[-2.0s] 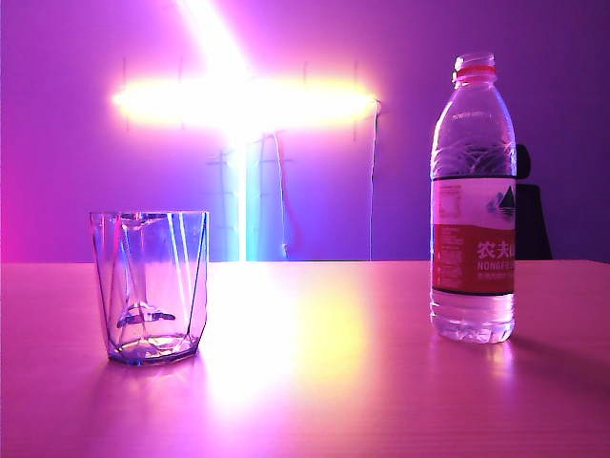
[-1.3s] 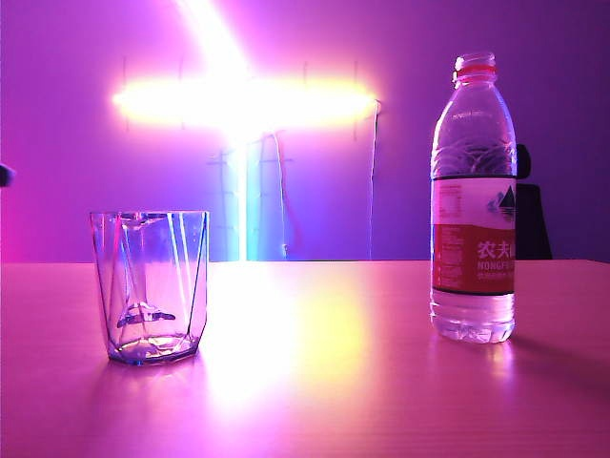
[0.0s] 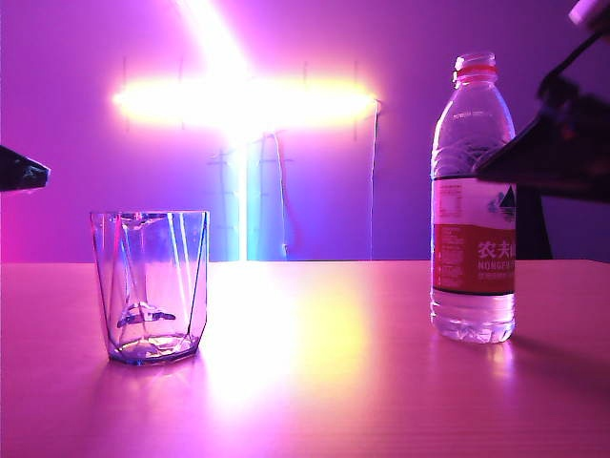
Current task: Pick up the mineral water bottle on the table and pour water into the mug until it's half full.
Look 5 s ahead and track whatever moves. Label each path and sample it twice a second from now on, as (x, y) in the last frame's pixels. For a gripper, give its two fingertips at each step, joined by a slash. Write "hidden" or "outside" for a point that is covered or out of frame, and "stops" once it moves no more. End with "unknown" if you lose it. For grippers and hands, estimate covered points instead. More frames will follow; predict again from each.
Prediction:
clear water bottle with red label: (474, 202) (473, 202) (471, 201) (469, 201) (467, 193) (429, 129) (341, 137) (279, 156) (280, 176) (288, 177) (288, 176)
robot's left gripper: (51, 175)/(51, 175) (51, 175)/(51, 175) (51, 175)/(51, 175) (51, 175)/(51, 175) (51, 175)/(51, 175) (25, 181)/(25, 181) outside stops
robot's right gripper: (487, 176)/(555, 188) (454, 216)/(516, 225) (438, 219)/(497, 231) (445, 217)/(484, 228) (449, 209)/(475, 216) (407, 140)/(430, 147) (300, 153)/(318, 141) (300, 205)/(311, 180) (301, 208)/(306, 178) (318, 204)/(316, 173) (324, 205)/(315, 174)

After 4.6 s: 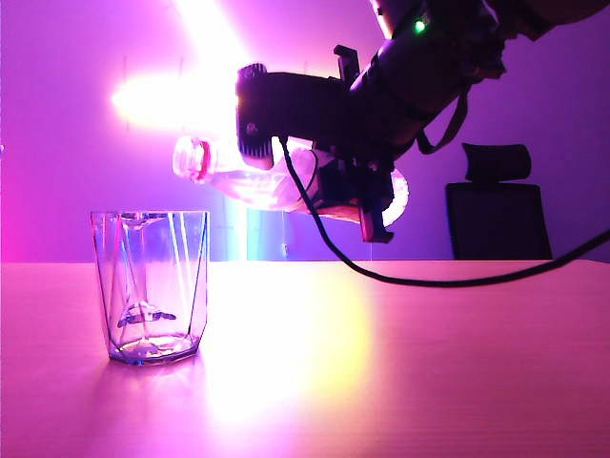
clear water bottle with red label: (290, 178) (287, 175) (287, 173) (288, 171) (287, 173) (278, 153) (331, 113) (412, 165) (435, 194) (437, 201) (437, 201)
robot's right gripper: (320, 206)/(317, 174) (323, 202)/(314, 170) (320, 194)/(311, 162) (319, 192)/(311, 160) (319, 192)/(311, 160) (294, 201)/(299, 170) (300, 120)/(331, 120) (411, 202)/(445, 207) (399, 205)/(451, 211) (396, 221)/(472, 230) (440, 207)/(522, 225)

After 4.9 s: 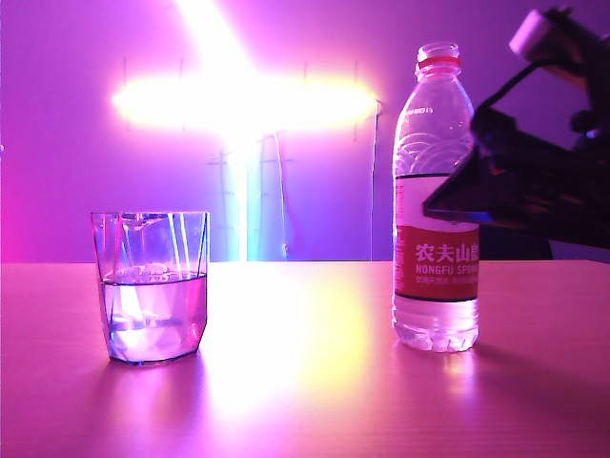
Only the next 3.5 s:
robot's right gripper: (430, 209)/(511, 224) (467, 173)/(550, 209) (533, 127)/(542, 135) (577, 41)/(577, 42) (603, 59)/(603, 59) outside outside outside

